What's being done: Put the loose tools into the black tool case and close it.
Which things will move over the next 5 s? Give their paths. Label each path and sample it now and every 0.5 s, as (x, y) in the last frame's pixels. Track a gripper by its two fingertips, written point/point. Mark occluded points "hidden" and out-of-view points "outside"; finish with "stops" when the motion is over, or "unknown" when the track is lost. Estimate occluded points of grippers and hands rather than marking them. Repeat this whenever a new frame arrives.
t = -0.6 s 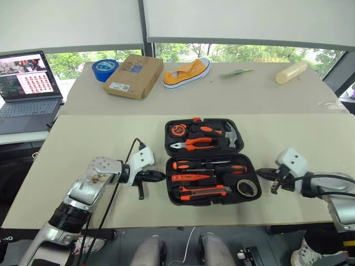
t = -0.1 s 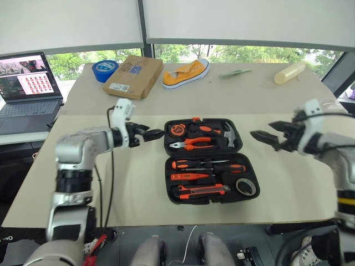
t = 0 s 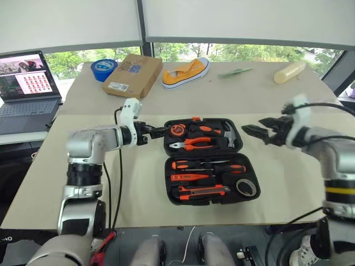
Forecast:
black tool case: (209, 162) (209, 162) (208, 160) (208, 146) (205, 131) (202, 156) (207, 164) (207, 164) (210, 161) stops
left gripper: (169, 130)/(156, 129) (170, 132)/(161, 130) (170, 132)/(165, 129) (167, 122)/(165, 120) (164, 111)/(162, 108) (158, 144)/(154, 140) (131, 156)/(124, 147) (167, 140)/(166, 138) (182, 151)/(181, 148) (197, 157)/(196, 155) (210, 162)/(209, 159)
right gripper: (241, 127)/(258, 121) (236, 129)/(246, 124) (232, 128)/(237, 125) (236, 119)/(238, 116) (242, 105)/(243, 103) (247, 145)/(253, 141) (258, 200)/(261, 194) (235, 192)/(236, 190) (231, 182)/(233, 179) (229, 183)/(230, 180) (227, 183)/(229, 180)

